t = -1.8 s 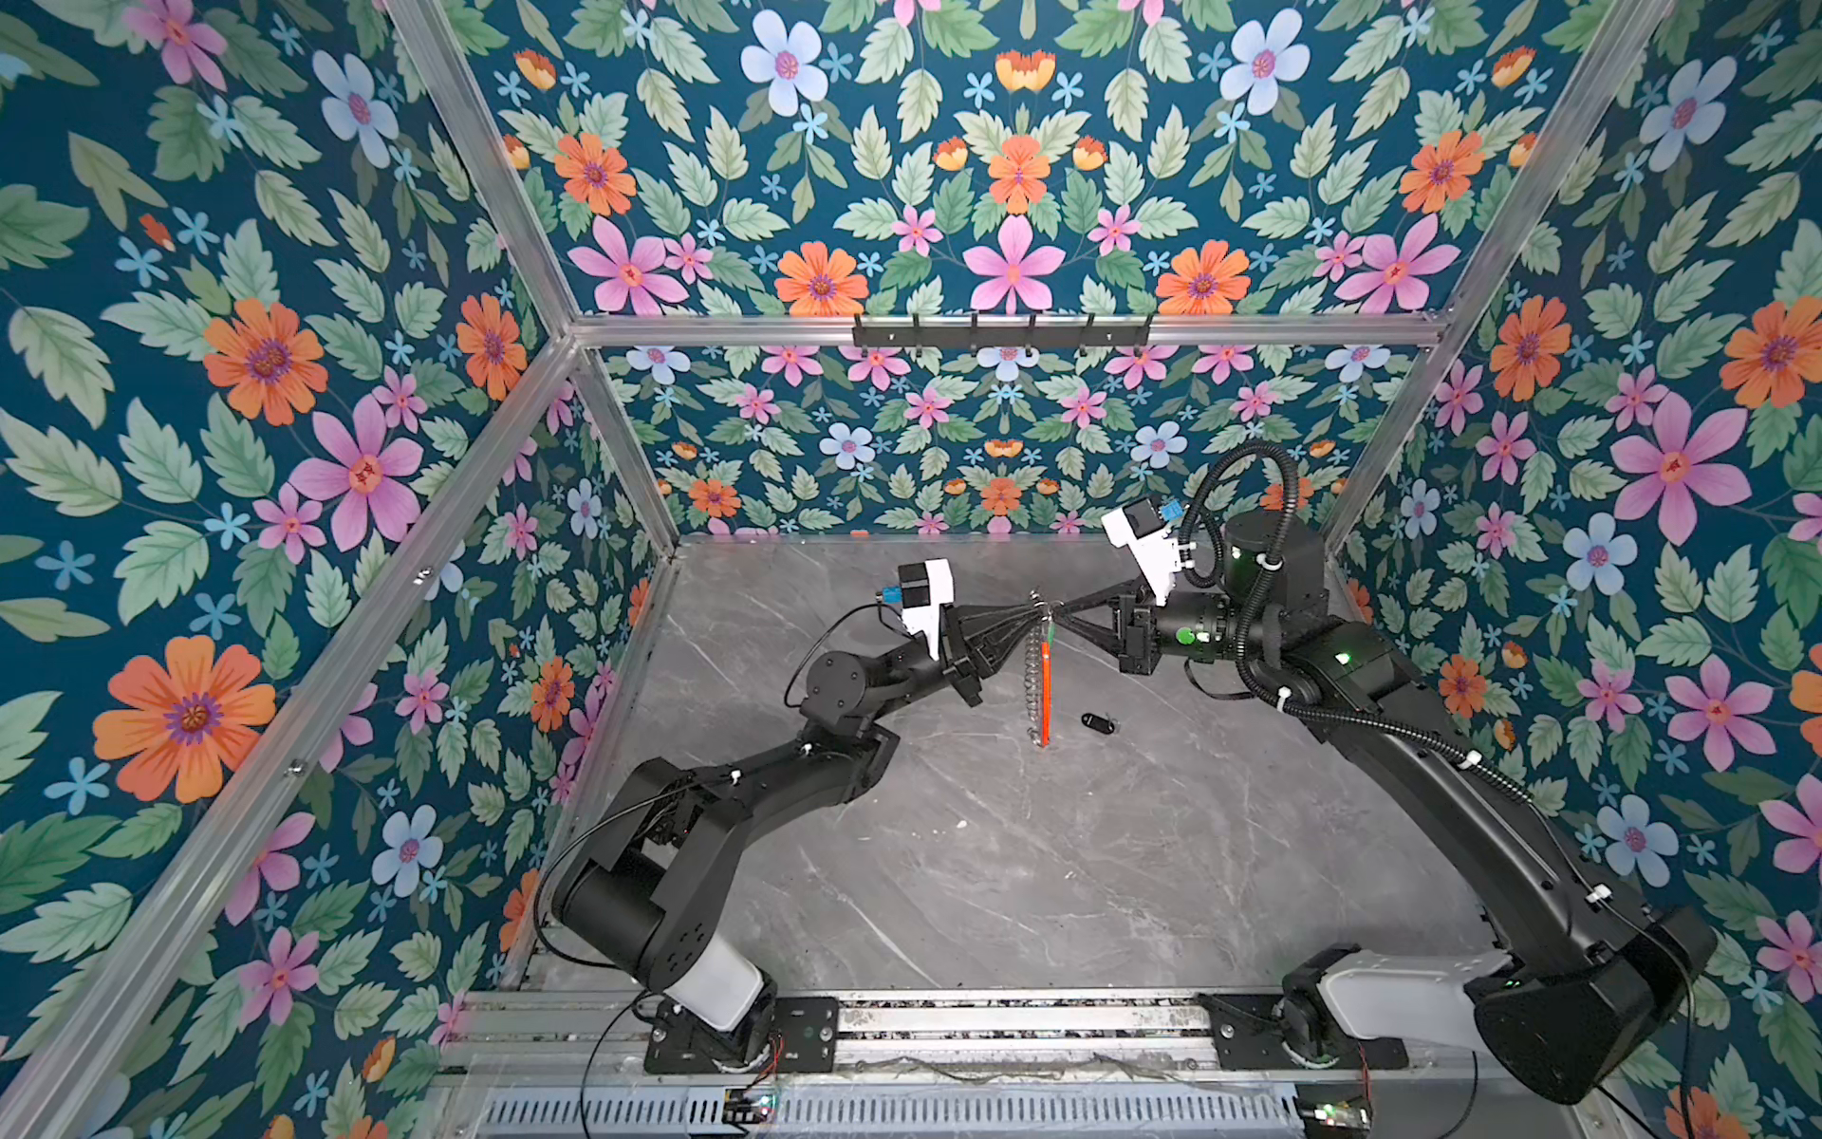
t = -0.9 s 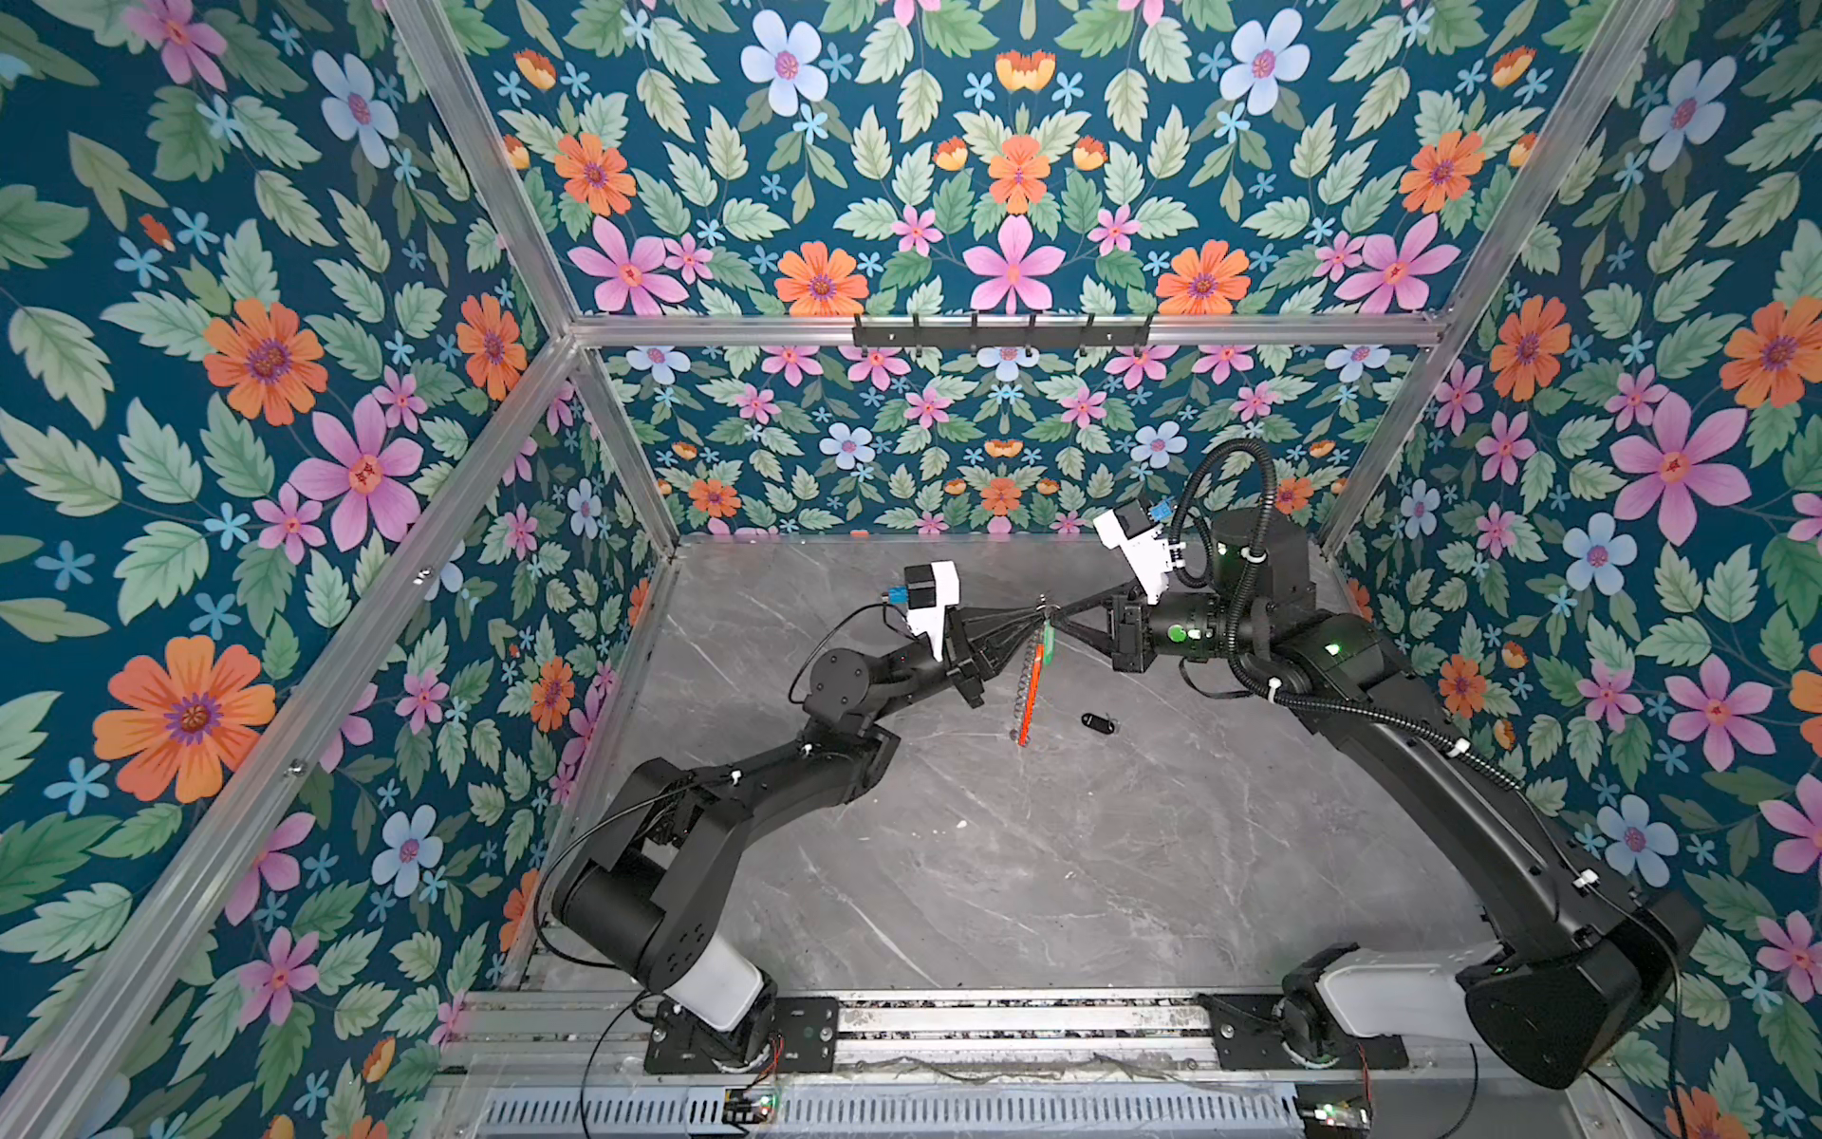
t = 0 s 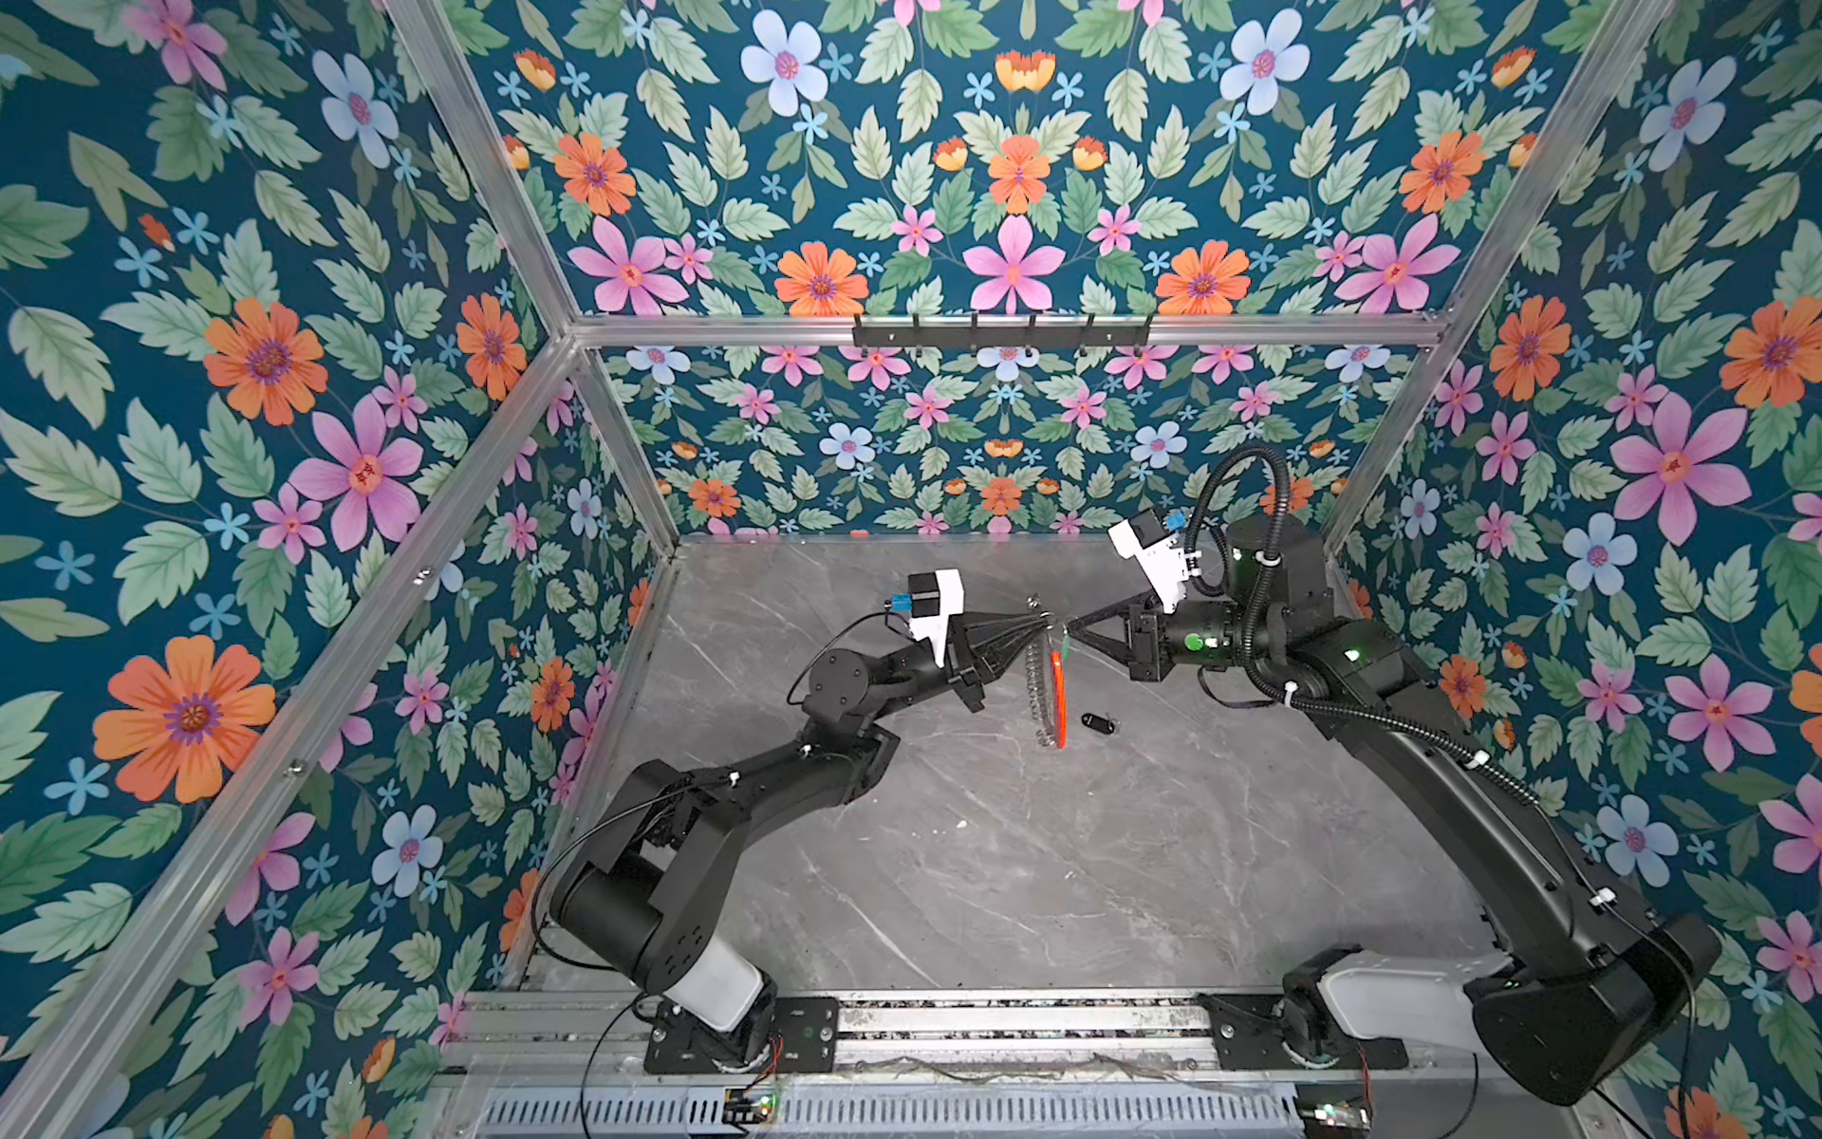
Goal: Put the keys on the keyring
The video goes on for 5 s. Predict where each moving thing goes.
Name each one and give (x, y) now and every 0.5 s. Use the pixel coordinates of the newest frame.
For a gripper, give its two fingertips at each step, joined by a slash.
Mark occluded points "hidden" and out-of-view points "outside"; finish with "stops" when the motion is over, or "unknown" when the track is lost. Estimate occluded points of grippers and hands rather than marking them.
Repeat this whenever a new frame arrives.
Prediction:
key with green tag: (1059, 641) (1062, 663) (1053, 652) (1046, 652) (1047, 650) (1045, 642) (1062, 629) (1056, 624) (1045, 607) stops

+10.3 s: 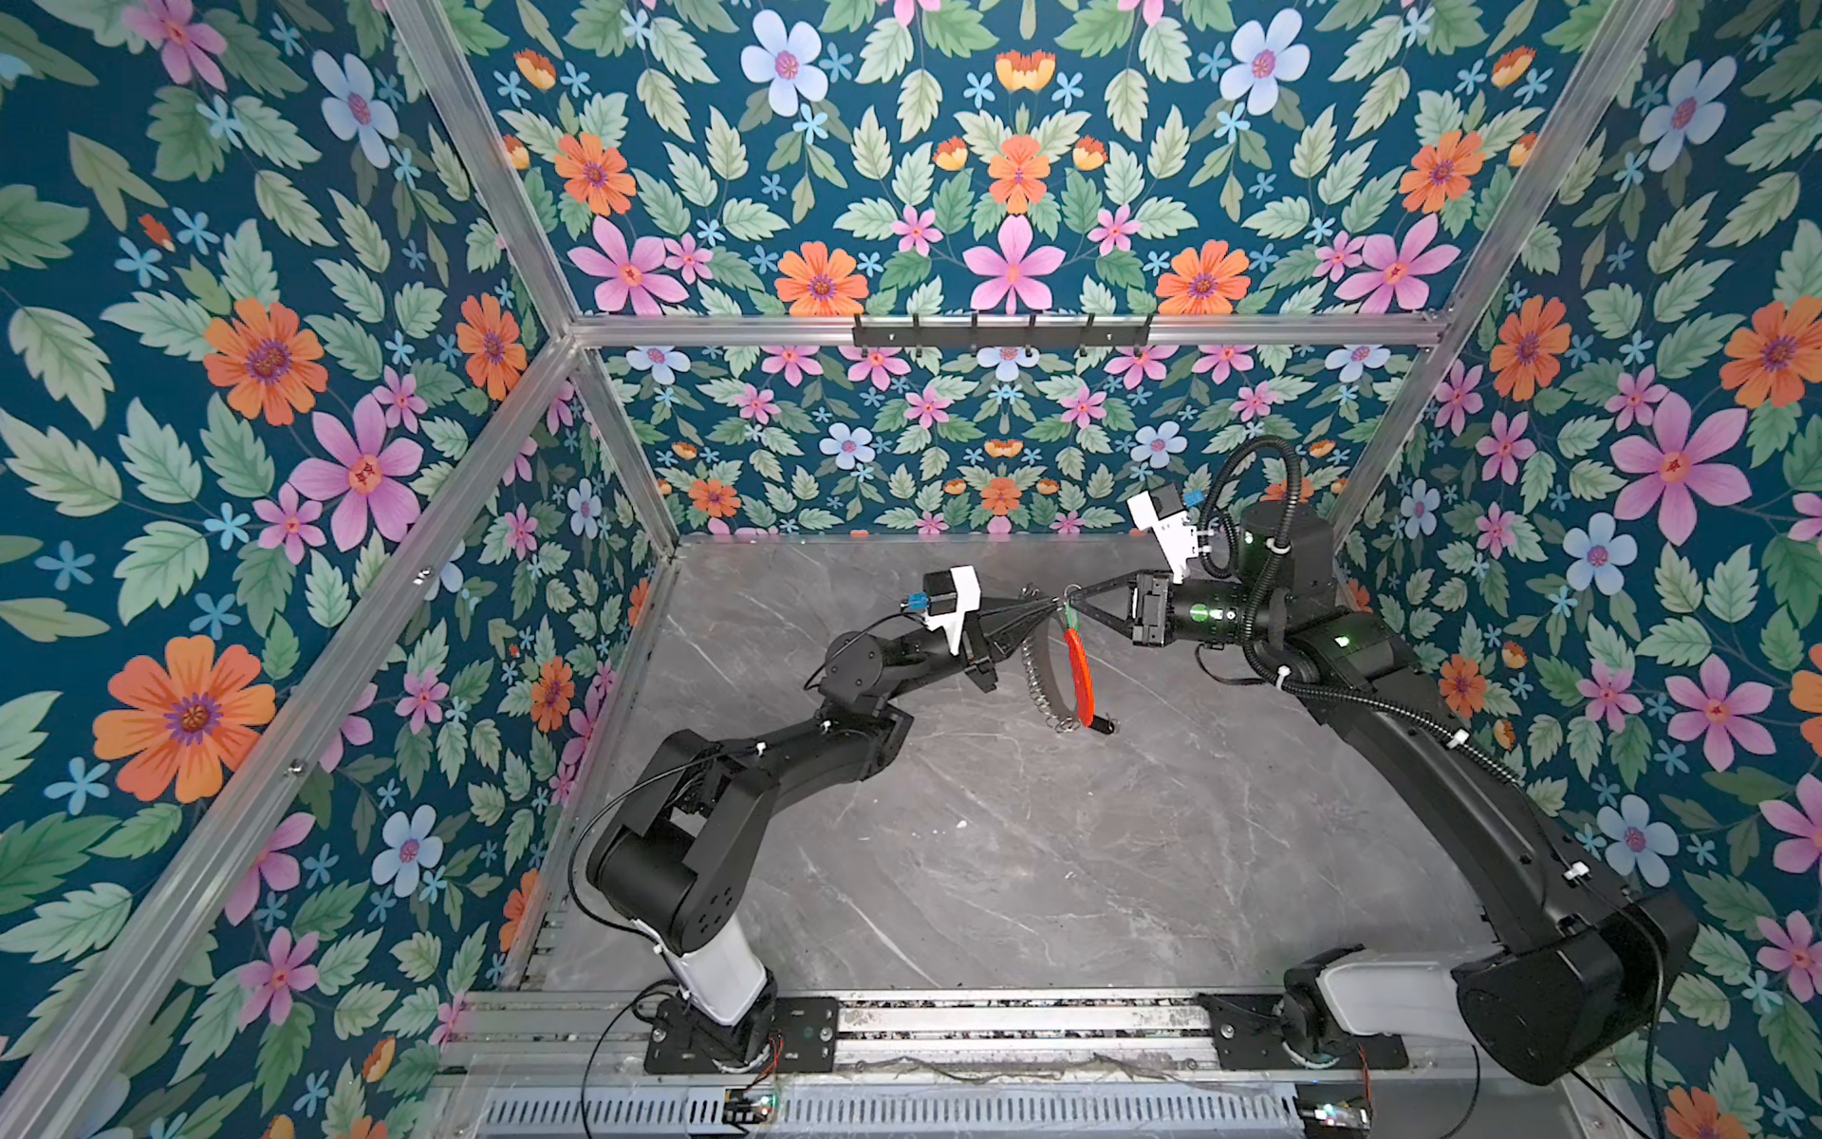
large metal keyring with red handle: (1056, 663) (1057, 655) (1059, 649) (1056, 651) (1053, 654) (1052, 657) (1055, 663) (1058, 668) (1054, 684) (1047, 703) (1043, 713)
key with green tag: (1068, 615) (1067, 625) (1076, 638) (1076, 627) (1076, 616) (1076, 611) (1075, 615) (1074, 620) (1096, 658) (1125, 704) (1147, 740)
robot's left gripper: (1055, 603)/(1055, 603) (1055, 599)/(1055, 599) (1053, 592)/(1053, 592) (1055, 595)/(1055, 595) (1057, 593)/(1057, 593) (1057, 592)/(1057, 592) (1059, 592)/(1059, 592) (1062, 591)/(1062, 591) (1059, 595)/(1059, 595) (1047, 635)/(1047, 635) (1047, 648)/(1047, 648)
robot's right gripper: (1072, 600)/(1072, 600) (1073, 610)/(1073, 610) (1085, 619)/(1085, 619) (1091, 595)/(1092, 595) (1084, 590)/(1084, 590) (1078, 588)/(1078, 588) (1075, 600)/(1075, 600) (1076, 607)/(1077, 607) (1090, 603)/(1090, 603) (1155, 720)/(1155, 720) (1150, 723)/(1157, 726)

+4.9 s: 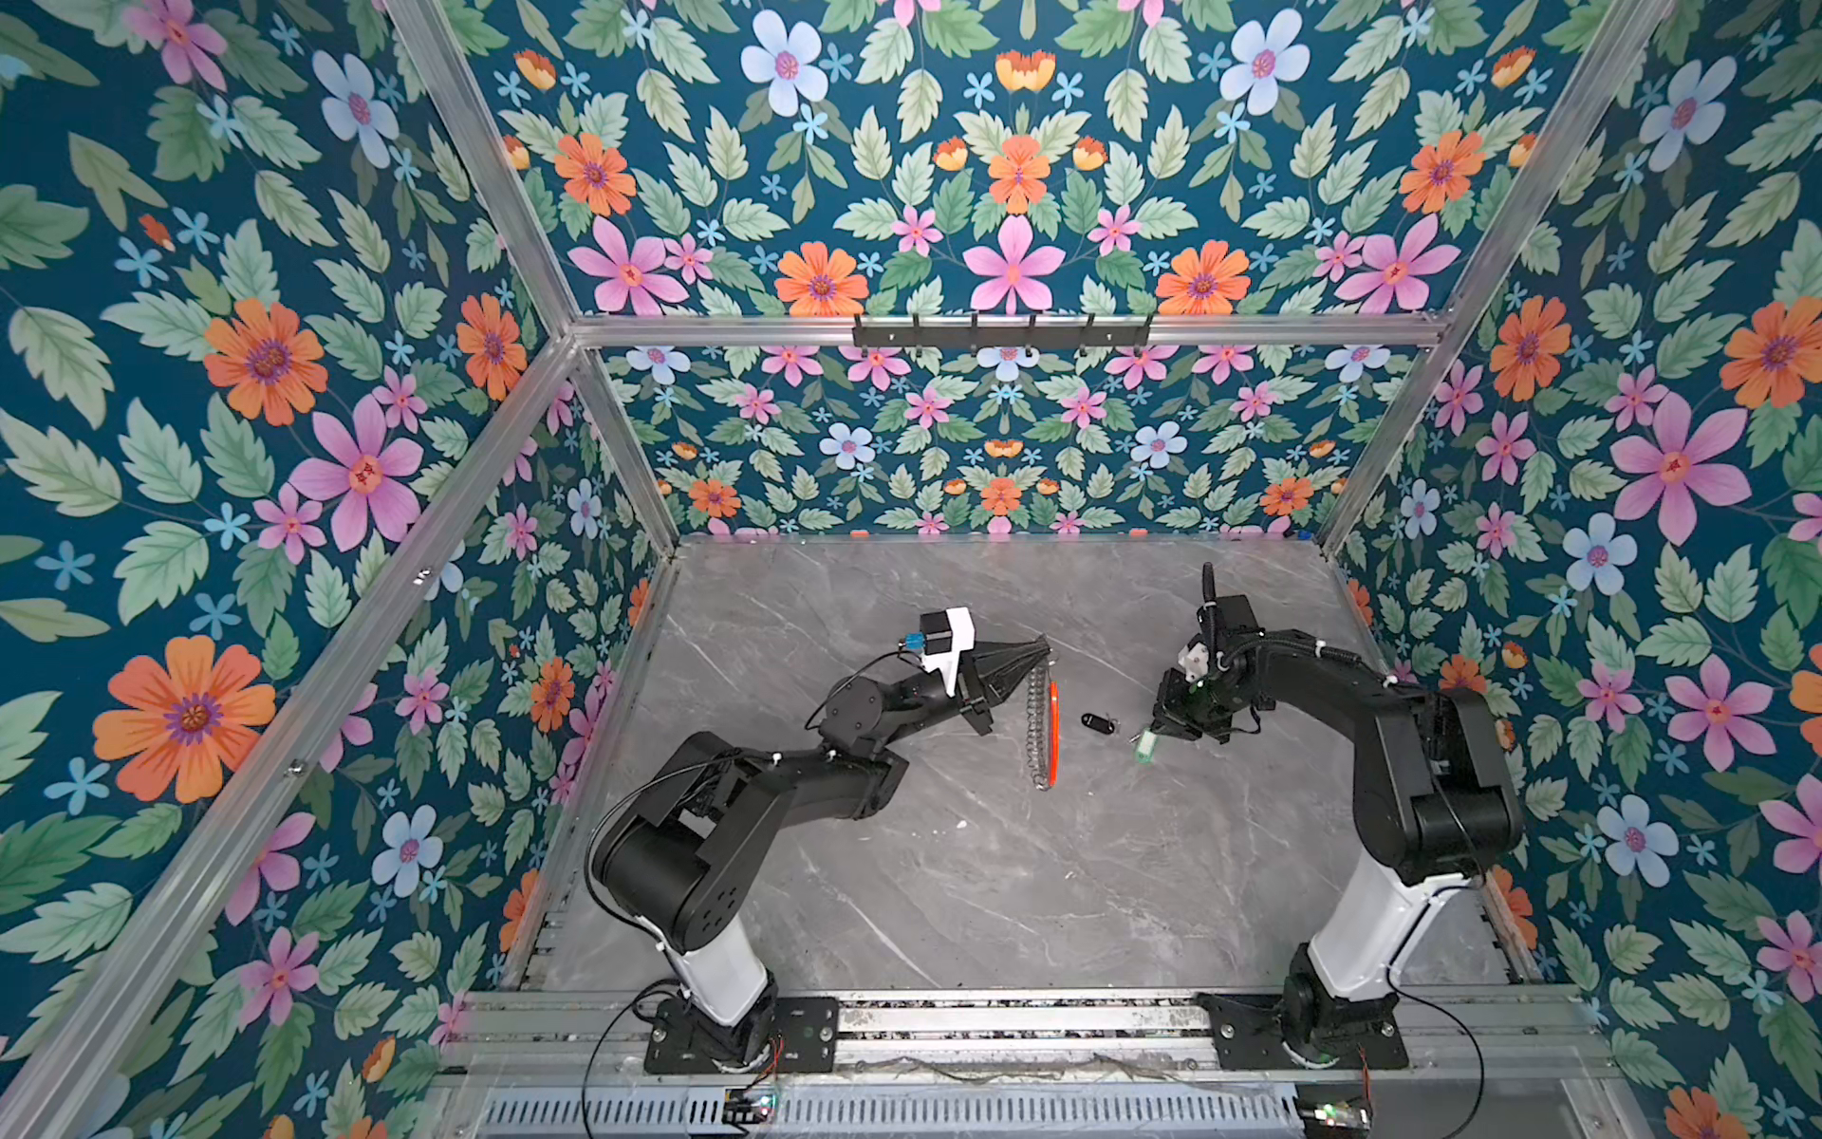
large metal keyring with red handle: (1042, 718) (1047, 699) (1057, 691) (1058, 689) (1055, 691) (1053, 684) (1048, 698) (1046, 708) (1049, 711) (1050, 697) (1048, 671)
robot's left gripper: (1047, 647)/(1047, 647) (1052, 639)/(1052, 639) (1056, 621)/(1056, 621) (1057, 616)/(1057, 616) (1058, 614)/(1058, 614) (1029, 610)/(1031, 615) (1036, 629)/(1041, 648) (1049, 640)/(1051, 657) (1054, 652)/(1054, 653) (1046, 646)/(1046, 646) (1038, 609)/(1038, 609)
robot's right gripper: (1155, 729)/(1155, 729) (1146, 677)/(1163, 685) (1093, 601)/(1095, 600) (1081, 618)/(1080, 615) (1065, 624)/(1064, 622) (1070, 615)/(1070, 615) (1079, 643)/(1080, 642) (1062, 658)/(1062, 658) (1054, 657)/(1054, 656) (1062, 644)/(1068, 636) (1065, 625)/(1069, 619)

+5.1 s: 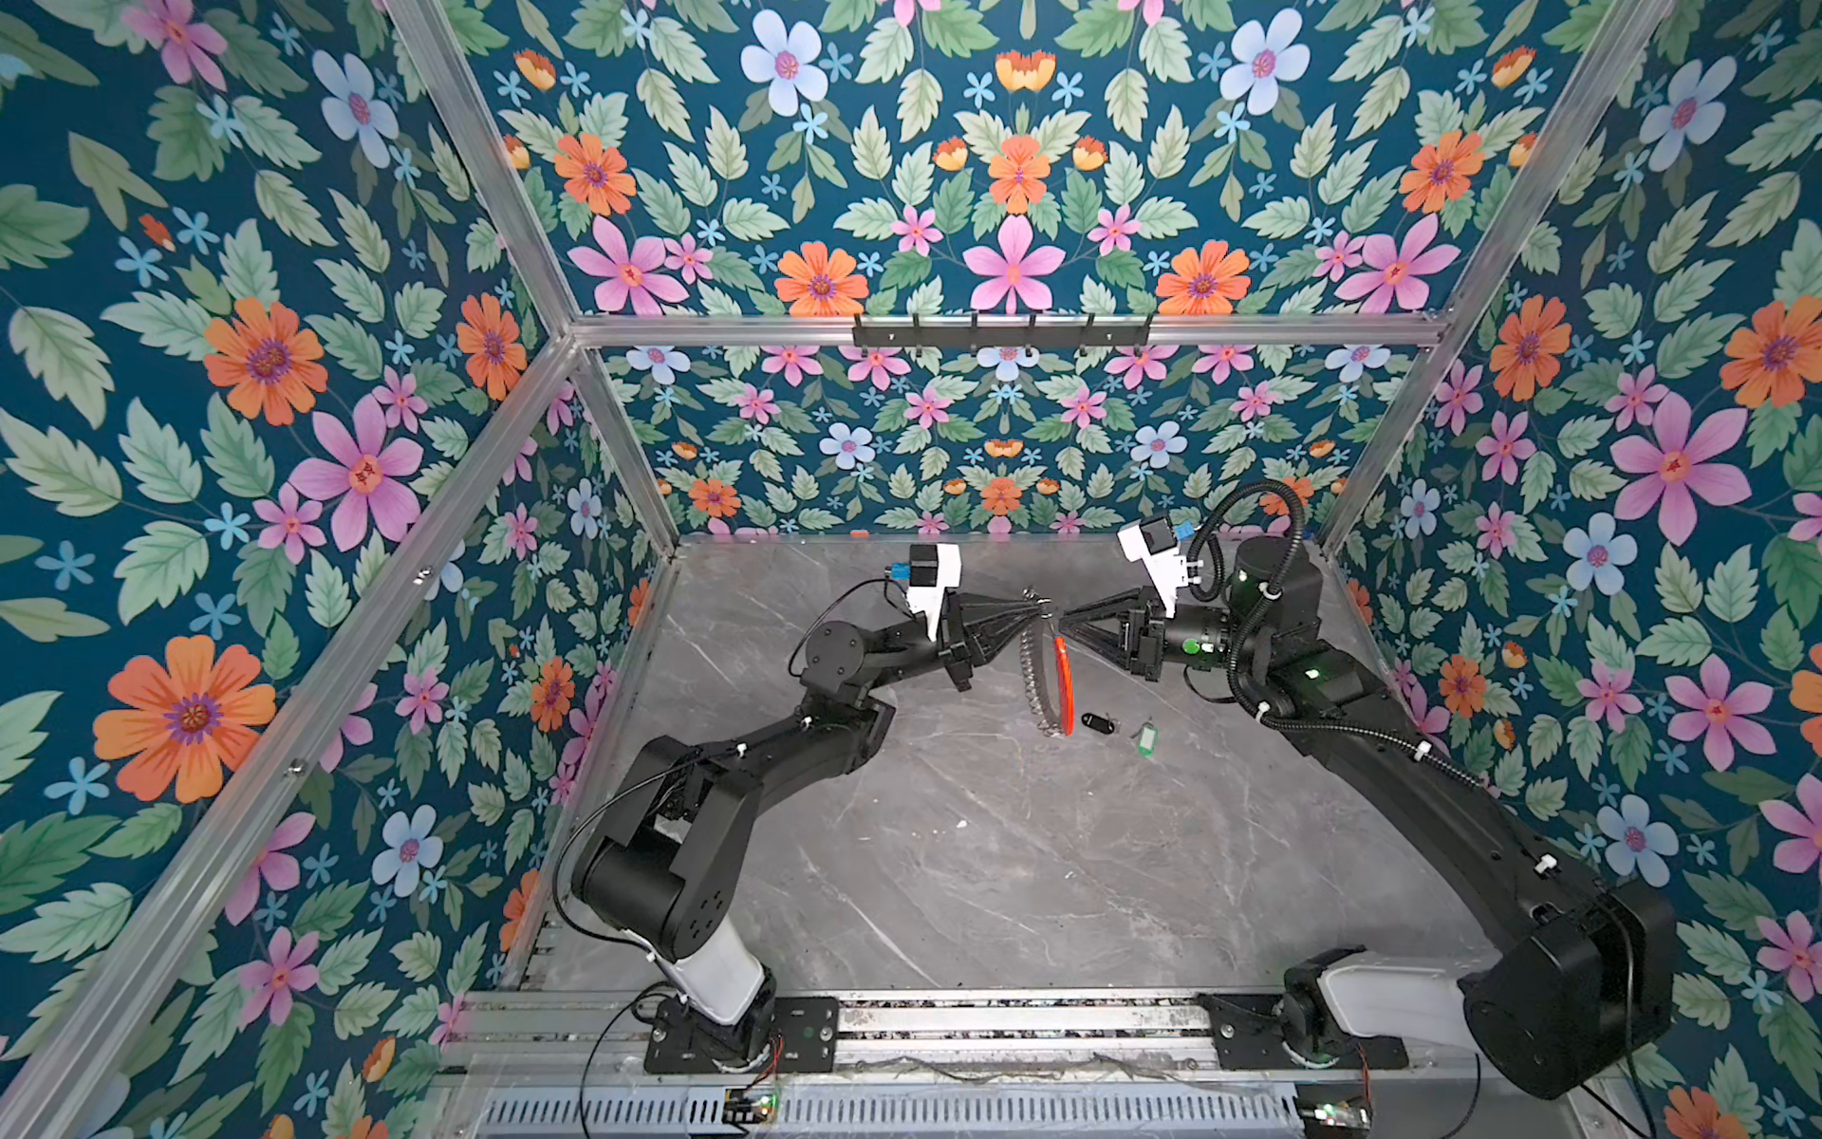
robot's left gripper: (1038, 608)/(1038, 608) (1039, 606)/(1039, 606) (1034, 604)/(1036, 614) (1039, 625)/(1042, 642) (1042, 630)/(1044, 647) (1044, 629)/(1044, 637) (1042, 625)/(1042, 625) (1034, 603)/(1034, 603) (1019, 617)/(1019, 617) stops
robot's right gripper: (1061, 623)/(1064, 617) (1052, 611)/(1055, 605) (1052, 611)/(1052, 611) (1058, 639)/(1058, 639) (1055, 645)/(1055, 644) (1048, 637)/(1049, 637) (1046, 627)/(1047, 625) (1136, 615)/(1153, 616) (1158, 726)/(1179, 732) (1150, 721)/(1160, 723) (1147, 722)/(1157, 723)

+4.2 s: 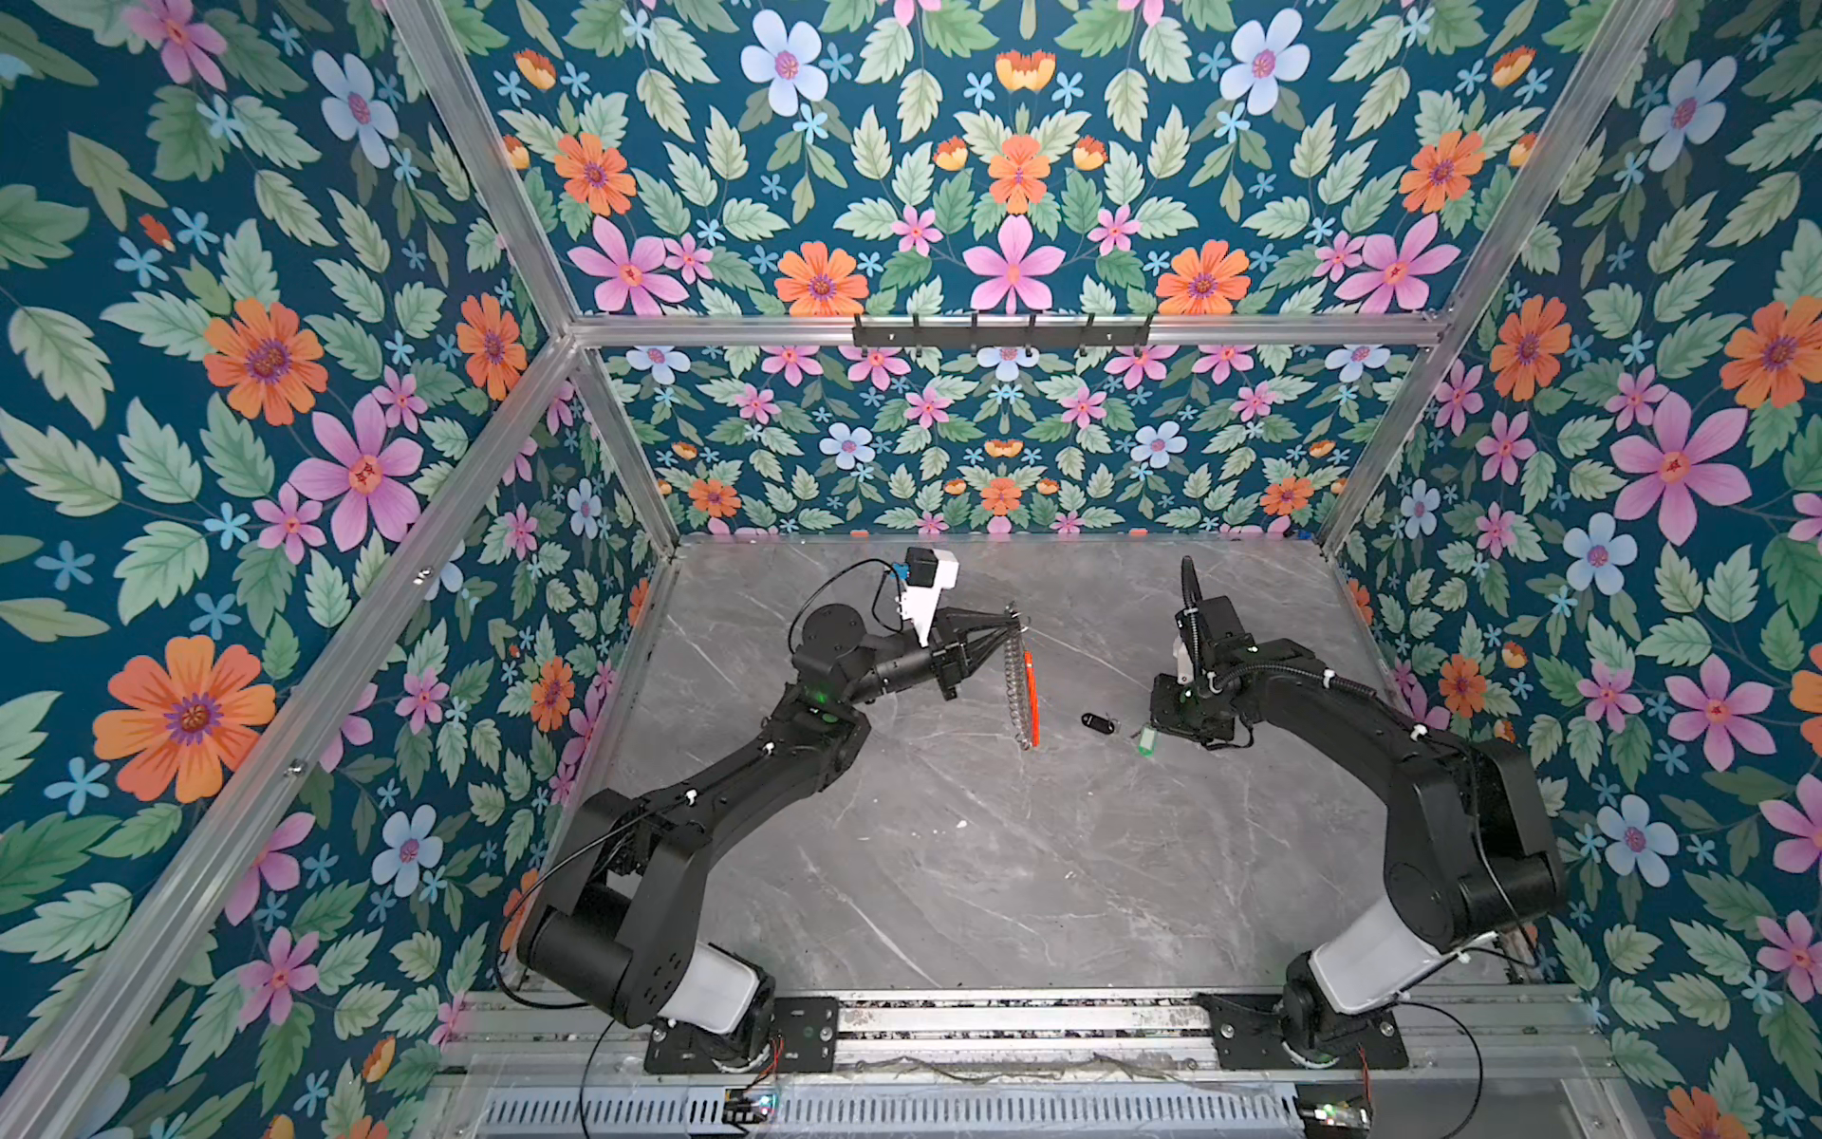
key with green tag: (1147, 738) (1147, 738) (1147, 738) (1147, 738) (1147, 738) (1121, 679) (1076, 657) (1052, 650) (1045, 663) (1041, 663) (1050, 648)
robot's right gripper: (1155, 723)/(1170, 727) (1149, 723)/(1159, 725) (1148, 720)/(1156, 721) (1150, 726)/(1155, 727) (1154, 728)/(1155, 728) (1125, 660)/(1125, 660) (1082, 639)/(1082, 639) (1057, 630)/(1057, 630) (1055, 652)/(1055, 651) (1048, 656)/(1048, 656) (1052, 628)/(1052, 628)

